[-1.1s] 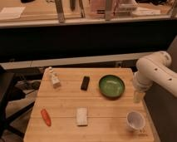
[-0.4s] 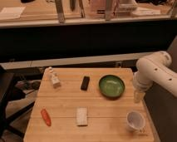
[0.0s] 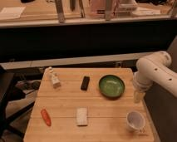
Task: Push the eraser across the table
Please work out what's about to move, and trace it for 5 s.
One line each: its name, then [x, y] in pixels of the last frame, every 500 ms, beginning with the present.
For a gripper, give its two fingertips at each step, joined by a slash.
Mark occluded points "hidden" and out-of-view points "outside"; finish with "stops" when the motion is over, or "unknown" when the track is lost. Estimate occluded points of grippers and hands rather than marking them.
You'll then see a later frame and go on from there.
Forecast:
robot's right gripper: [137, 101]/[132, 82] [137, 101]/[132, 82] [136, 100]/[131, 81] [127, 93]/[121, 74] [120, 87]/[113, 69] [116, 84]/[108, 67] [113, 83]/[105, 67] [111, 82]/[103, 67] [109, 83]/[102, 67] [108, 83]/[101, 68] [107, 83]/[100, 68]

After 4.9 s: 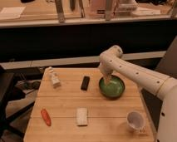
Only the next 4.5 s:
black eraser: [85, 83] [85, 83] [85, 83] [85, 83] [85, 83] [85, 83] [85, 83] [85, 83] [84, 83] [81, 84]
green bowl: [112, 86] [112, 86] [112, 86] [112, 86] [112, 86] [112, 86] [109, 85] [112, 86] stops
robot's right gripper: [107, 83]/[100, 68] [106, 83]/[99, 69] [104, 82]/[100, 72] [101, 79]/[101, 77] [99, 80]/[99, 78] [97, 81]/[96, 80] [95, 83]/[94, 81] [93, 84]/[92, 82] [89, 84]/[88, 83] [86, 85]/[84, 84]

